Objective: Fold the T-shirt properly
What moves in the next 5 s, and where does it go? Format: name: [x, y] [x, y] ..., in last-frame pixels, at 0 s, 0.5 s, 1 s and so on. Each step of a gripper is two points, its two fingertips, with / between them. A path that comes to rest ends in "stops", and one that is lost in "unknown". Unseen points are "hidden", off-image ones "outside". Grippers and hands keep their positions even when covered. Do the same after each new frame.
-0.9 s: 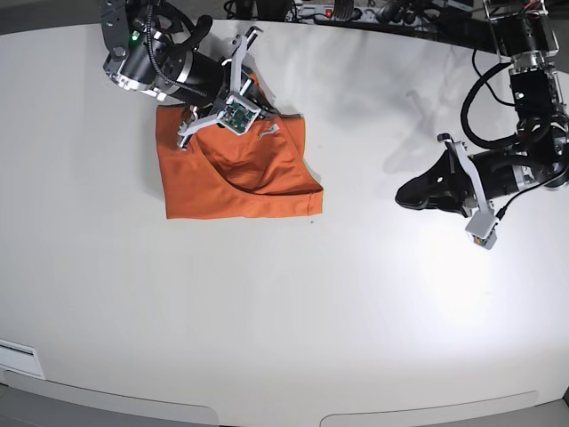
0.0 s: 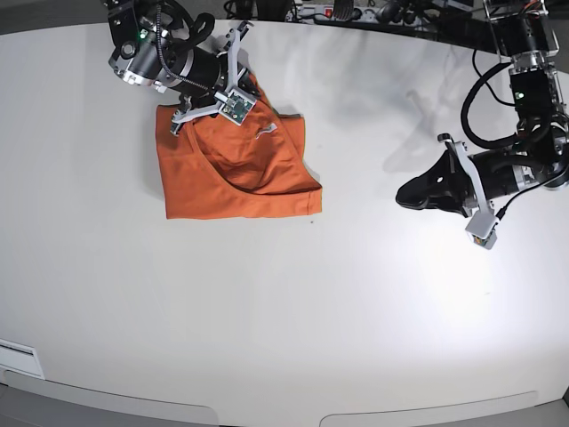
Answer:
orange T-shirt: [236, 162] [236, 165] [242, 166] [250, 158] [259, 149] [260, 148] [266, 148] [260, 153] [254, 159] stops
robot's left gripper: [402, 203]/[401, 202] [402, 203]/[401, 202] [401, 203]/[401, 203] [401, 203]/[401, 202] [336, 154]/[336, 154] [314, 93]/[314, 93] [349, 141]/[349, 141] [335, 206]/[334, 205] [311, 258]/[311, 257] [316, 302]/[315, 302] [362, 182]/[362, 181]
robot's right gripper: [265, 97]/[261, 103] [288, 113]/[286, 116] [326, 138]/[324, 140] [376, 108]/[353, 157] [247, 199]/[246, 200] [215, 213]/[214, 215] [218, 182]/[217, 183] [192, 130]/[191, 131] [156, 125]/[155, 125] [125, 147]/[123, 147] [68, 101]/[67, 102]

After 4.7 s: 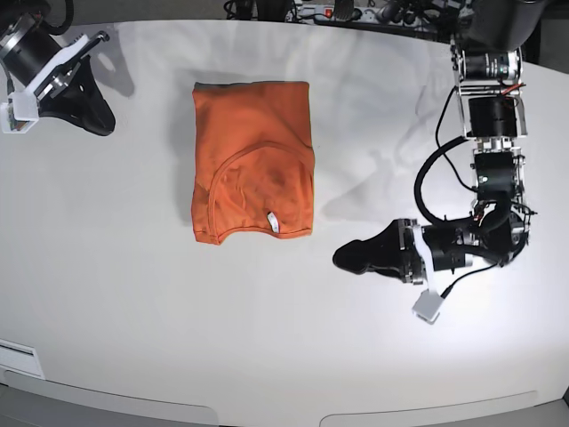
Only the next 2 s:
robot's left gripper: [340, 265]/[340, 265] [383, 128]/[383, 128] outside outside outside
robot's right gripper: [113, 129]/[112, 130] [52, 73]/[51, 73] outside outside outside

